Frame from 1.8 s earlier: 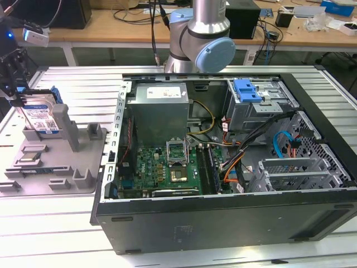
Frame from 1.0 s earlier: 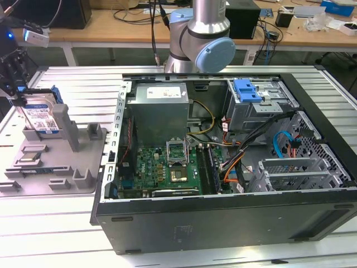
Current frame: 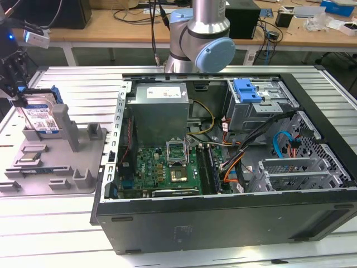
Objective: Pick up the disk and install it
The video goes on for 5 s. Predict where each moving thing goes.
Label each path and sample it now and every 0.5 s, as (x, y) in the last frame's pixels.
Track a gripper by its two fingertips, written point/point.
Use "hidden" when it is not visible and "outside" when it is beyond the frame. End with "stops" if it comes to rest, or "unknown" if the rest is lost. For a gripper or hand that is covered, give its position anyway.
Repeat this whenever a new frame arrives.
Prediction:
hard drive in blue caddy: (41, 114) (41, 114) (41, 114) (41, 113) (41, 113) (41, 112) (40, 111) (39, 110) (39, 108) (38, 107) (37, 105)
gripper: (28, 101)/(23, 109) (28, 101)/(23, 109) (28, 102)/(23, 109) (28, 102)/(23, 108) (28, 101)/(23, 108) (27, 100)/(22, 107) (26, 99)/(21, 105) (25, 97)/(20, 104) (24, 95)/(19, 102) (23, 93)/(18, 100) (22, 92)/(17, 98)

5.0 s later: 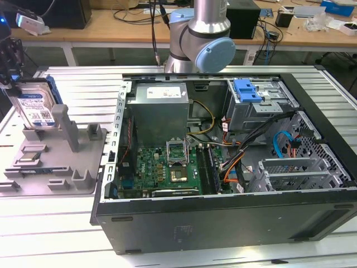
hard drive in blue caddy: (37, 105) (36, 104) (34, 101) (32, 97) (30, 93) (28, 89) (26, 84) (24, 78) (22, 73) (20, 67) (16, 60)
gripper: (22, 92)/(17, 98) (21, 90)/(16, 97) (19, 87)/(14, 94) (17, 84)/(12, 90) (15, 79)/(9, 86) (11, 73)/(5, 80) (9, 69)/(3, 76) (3, 59)/outside (0, 53)/outside outside outside

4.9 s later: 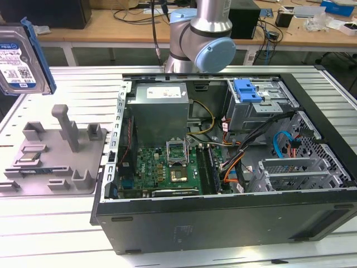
hard drive in blue caddy: (17, 61) (14, 54) (10, 45) (9, 43) (8, 42) (9, 41) (9, 41) (12, 42) (16, 42) (20, 42) (29, 43)
gripper: outside outside outside outside outside outside outside outside outside outside (8, 22)/(0, 28)

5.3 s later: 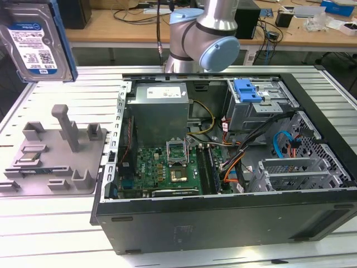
hard drive in blue caddy: (35, 44) (45, 46) (57, 48) (71, 50) (85, 52) (96, 55) (109, 58) (123, 61) (133, 64) (147, 67) (162, 70)
gripper: (14, 23)/(6, 29) (24, 24)/(17, 30) (39, 26)/(32, 32) (54, 28)/(48, 34) (66, 30)/(61, 36) (79, 32)/(74, 38) (90, 34)/(86, 41) (105, 38)/(102, 45) (115, 40)/(112, 48) (130, 44)/(128, 51) (144, 46)/(143, 54)

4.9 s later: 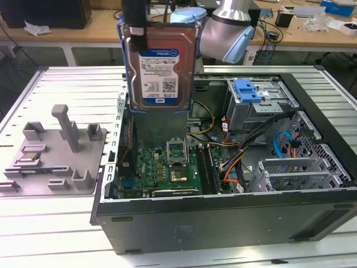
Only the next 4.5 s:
hard drive in blue caddy: (159, 70) (174, 73) (188, 77) (204, 80) (220, 84) (237, 88) (250, 91) (254, 92) stops
gripper: (141, 46)/(139, 53) (154, 48)/(153, 56) (170, 51)/(170, 60) (183, 54)/(184, 63) (201, 58)/(203, 67) (216, 61)/(219, 70) (234, 64)/(239, 74) stops

